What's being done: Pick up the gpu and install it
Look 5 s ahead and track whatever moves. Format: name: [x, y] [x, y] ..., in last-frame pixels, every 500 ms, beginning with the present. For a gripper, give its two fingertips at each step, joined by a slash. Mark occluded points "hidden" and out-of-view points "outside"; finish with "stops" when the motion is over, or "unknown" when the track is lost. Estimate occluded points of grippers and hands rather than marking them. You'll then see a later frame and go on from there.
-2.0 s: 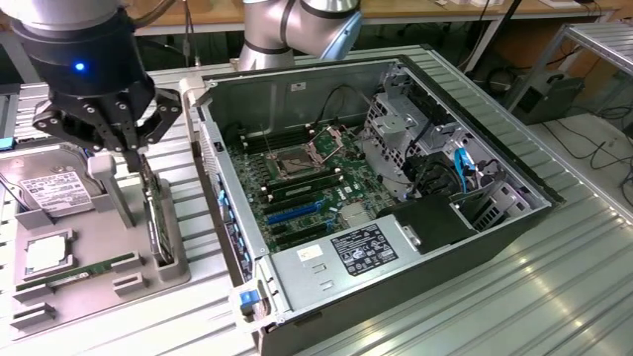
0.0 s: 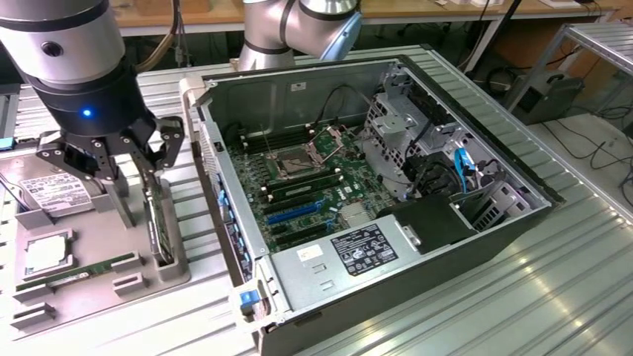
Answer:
gripper: [218, 173]/[194, 175] [219, 176]/[195, 179] [218, 181]/[194, 184] [217, 186]/[194, 188] [218, 189]/[195, 192] [218, 191]/[196, 194] [219, 194]/[197, 197] [220, 197]/[199, 199] stops

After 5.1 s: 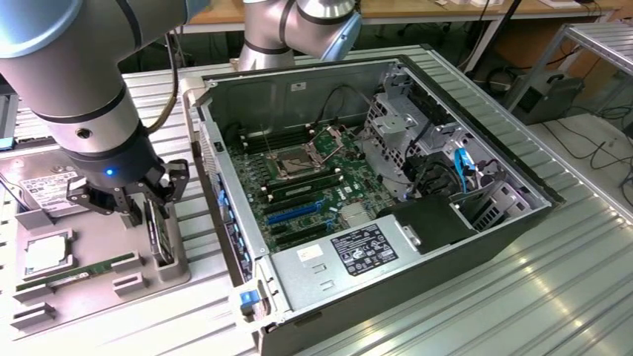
gripper: [222, 201]/[201, 203] [222, 201]/[201, 203] [218, 201]/[206, 203] [217, 202]/[206, 203] [217, 202]/[206, 203] [217, 202]/[206, 204] [218, 202]/[207, 203] [219, 200]/[208, 202] [220, 197]/[209, 199] [219, 194]/[208, 196] [218, 188]/[207, 190]

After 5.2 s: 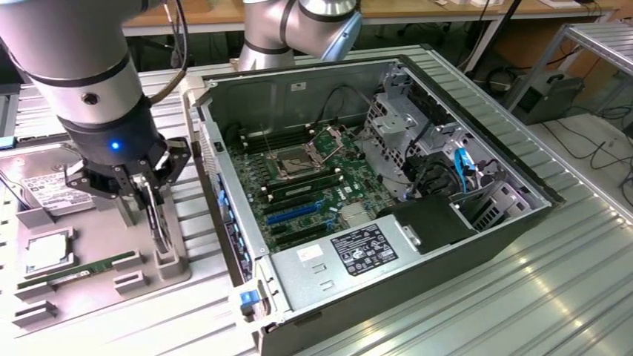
graphics card: [152, 204] [154, 191] [155, 179] [156, 166] [158, 153] [173, 145] [197, 139] [222, 134] [246, 128] [269, 124] [288, 124]
gripper: [217, 185]/[206, 187] [216, 169]/[204, 171] [217, 159]/[204, 161] [219, 146]/[205, 148] [227, 135]/[213, 138] [242, 124]/[227, 126] [265, 107]/[250, 109] [289, 98]/[273, 100] [310, 96]/[295, 98] [334, 102]/[321, 103] [353, 106]/[340, 107]

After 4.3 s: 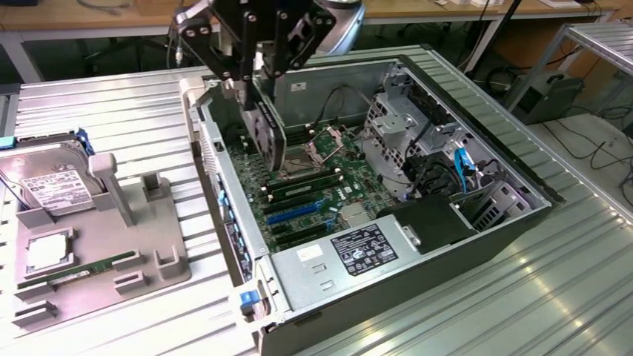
graphics card: [261, 125] [280, 124] [299, 123] [317, 122] [326, 121] stops
gripper: [323, 99]/[309, 100] [345, 104]/[331, 106] [363, 107]/[351, 109] [376, 108]/[364, 109] [388, 111]/[376, 112] [389, 114]/[378, 115] stops

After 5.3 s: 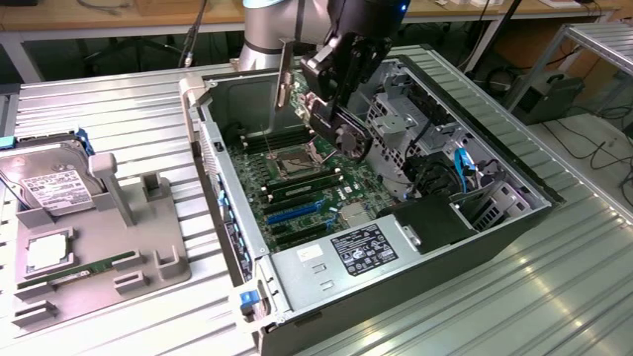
graphics card: [326, 119] [325, 119] [323, 119] [321, 119] [320, 121] [319, 123] [317, 125] [316, 128] [315, 131] [315, 135] [314, 138]
gripper: [388, 114]/[379, 118] [388, 115]/[381, 119] [387, 115]/[381, 121] [387, 117]/[381, 122] [386, 118]/[382, 124] [385, 119]/[382, 126] [383, 121]/[382, 128] [382, 122]/[382, 130] [381, 124]/[382, 132] stops

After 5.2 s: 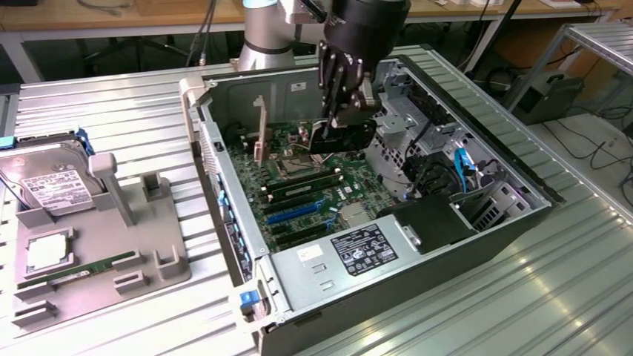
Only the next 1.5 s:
graphics card: [314, 139] [312, 145] [311, 153] [310, 163]
gripper: [379, 129]/[382, 137] [377, 133]/[382, 141] [376, 139]/[381, 147] [373, 150]/[378, 158]

